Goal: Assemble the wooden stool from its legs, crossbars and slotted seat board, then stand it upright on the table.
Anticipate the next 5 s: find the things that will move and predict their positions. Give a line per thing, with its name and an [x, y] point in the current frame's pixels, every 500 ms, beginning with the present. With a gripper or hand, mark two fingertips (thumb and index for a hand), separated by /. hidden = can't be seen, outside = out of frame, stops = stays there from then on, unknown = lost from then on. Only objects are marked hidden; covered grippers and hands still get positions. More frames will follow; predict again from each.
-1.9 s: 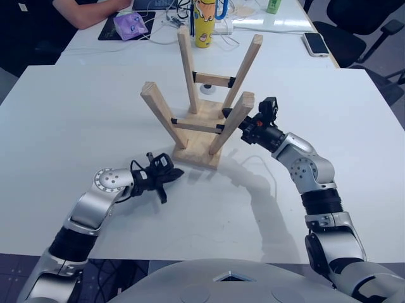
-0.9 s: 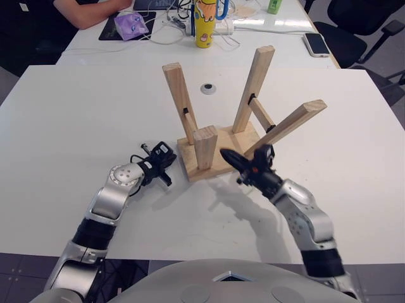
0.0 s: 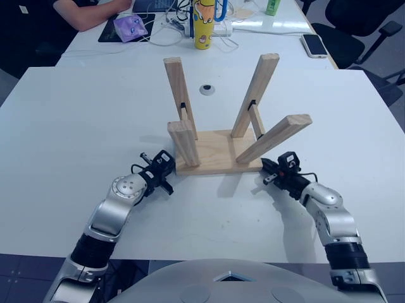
wooden stool: [223, 127] [220, 126] [221, 128] [219, 115] [215, 111] [212, 116] [212, 114] [213, 114] [213, 114] [216, 132] [222, 149]
left gripper: [177, 159]/[176, 162] [173, 164]/[172, 167] [173, 165]/[173, 169] [170, 153]/[170, 157] [165, 141]/[165, 145] [148, 132]/[153, 137] [139, 131]/[149, 144] [158, 133]/[165, 153] [169, 134]/[173, 151] [167, 154]/[168, 166] [143, 163]/[141, 165]
right gripper: [261, 158]/[261, 161] [259, 159]/[259, 163] [260, 163]/[260, 168] [263, 150]/[263, 156] [266, 140]/[265, 145] [275, 137]/[270, 141] [277, 136]/[269, 144] [261, 135]/[253, 151] [255, 136]/[246, 150] [265, 149]/[258, 162] [300, 149]/[301, 151]

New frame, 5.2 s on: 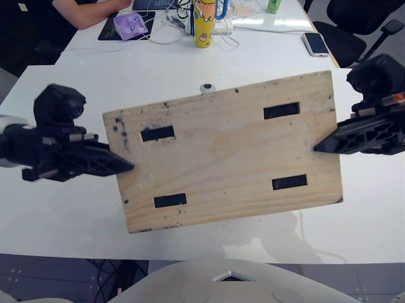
wooden stool: [224, 155] [230, 146] [242, 144] [256, 144] [252, 144] [239, 144] [236, 131] [214, 117] [208, 106] [208, 94] [207, 74]
left gripper: [134, 167]/[130, 164] [131, 102]/[139, 111] [120, 140]/[125, 148] [136, 200]/[133, 212] [167, 228]/[168, 255] [188, 221]/[187, 232] [190, 193]/[190, 194] [195, 191]/[194, 193] [190, 178]/[189, 180] [180, 157]/[179, 159] [176, 134]/[176, 136]
right gripper: [314, 148]/[318, 146] [302, 131]/[307, 136] [322, 134]/[323, 141] [334, 140]/[332, 150] [298, 185]/[298, 189] [268, 190]/[268, 192] [240, 177]/[241, 179] [244, 150]/[245, 152] [245, 141]/[246, 143] [230, 145]/[231, 146] [223, 133]/[224, 135]

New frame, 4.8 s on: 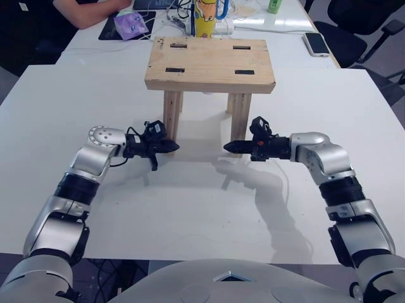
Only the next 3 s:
wooden stool: [208, 85] [206, 57] [212, 54] stops
left gripper: [180, 146]/[179, 148] [171, 116]/[171, 117] [153, 112]/[153, 114] [155, 104]/[156, 107] [166, 94]/[166, 97] [177, 96]/[177, 99] [179, 96]/[180, 99]
right gripper: [223, 146]/[224, 148] [223, 113]/[224, 115] [219, 114]/[220, 117] [253, 118]/[253, 121] [266, 106]/[266, 109] [254, 114]/[253, 116] [254, 114]/[254, 117]
human hand: [127, 2]/[133, 1] [127, 2]/[132, 1] [128, 2]/[134, 1] [127, 2]/[132, 1] [128, 2]/[137, 1] [129, 6]/[134, 8] [127, 10]/[133, 10]

